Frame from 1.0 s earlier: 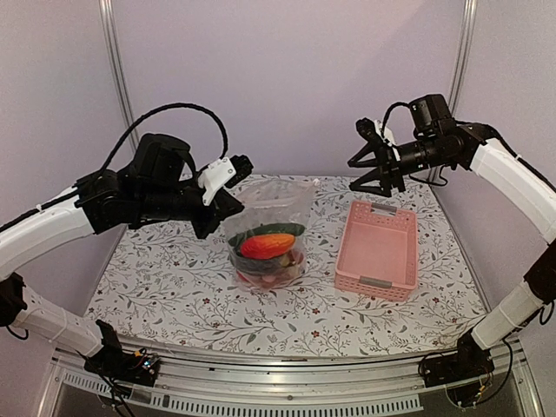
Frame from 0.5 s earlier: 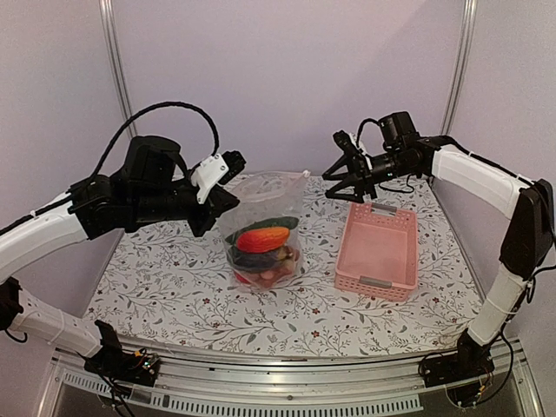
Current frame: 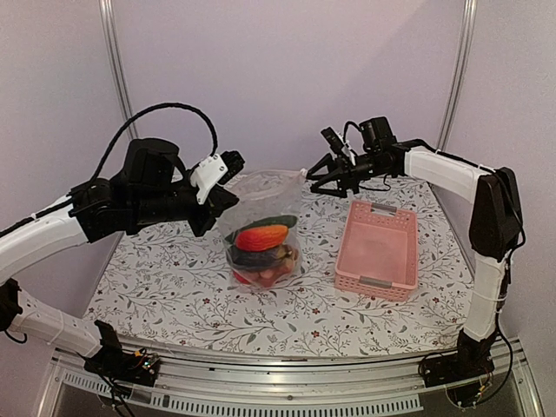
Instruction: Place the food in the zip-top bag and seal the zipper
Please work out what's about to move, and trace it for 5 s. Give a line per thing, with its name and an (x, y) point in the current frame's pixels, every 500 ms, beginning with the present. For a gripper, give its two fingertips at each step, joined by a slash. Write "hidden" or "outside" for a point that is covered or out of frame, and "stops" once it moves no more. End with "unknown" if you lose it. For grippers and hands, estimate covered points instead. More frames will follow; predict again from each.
clear zip-top bag of toy food: (263, 228) (262, 229) (261, 230) (277, 224) (285, 223) (268, 236) (263, 240) (262, 241) (262, 241) (272, 234) (287, 223)
robot's left gripper: (236, 200)/(236, 201) (235, 201)/(235, 201) (232, 199)/(232, 200) (222, 161)/(241, 183) (273, 152)/(289, 173) (265, 143)/(281, 164) (283, 173)/(294, 187) (286, 177)/(292, 184) (289, 181)/(291, 183) (283, 180)/(284, 182) (251, 194)/(252, 195)
robot's right gripper: (312, 190)/(306, 178) (305, 188)/(300, 181) (302, 187)/(302, 187) (311, 173)/(311, 173) (317, 173)/(317, 173) (290, 177)/(290, 177) (290, 190)/(290, 190) (291, 193)/(291, 192) (292, 192)/(292, 192) (310, 177)/(310, 177) (332, 168)/(332, 168)

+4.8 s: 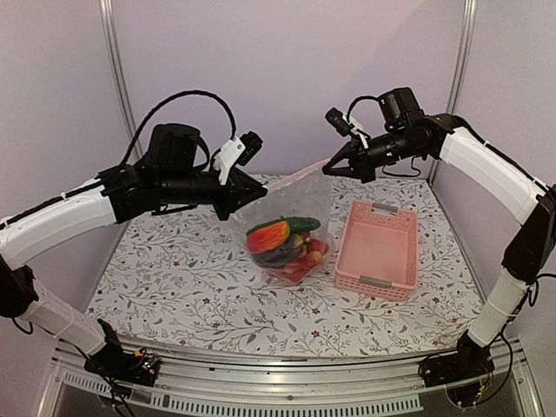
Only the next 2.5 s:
clear zip-top bag of toy food: (285, 225) (290, 220) (293, 215) (280, 202) (266, 214) (269, 266)
robot's left gripper: (262, 189)/(263, 191) (230, 201)/(232, 202) (226, 202)/(227, 203) (222, 160)/(224, 161) (218, 205)/(221, 211) (215, 206)/(221, 219)
robot's right gripper: (327, 170)/(327, 170) (335, 168)/(335, 168) (337, 168)/(338, 168) (330, 142)/(330, 142) (336, 202)/(337, 192) (346, 203)/(344, 190)

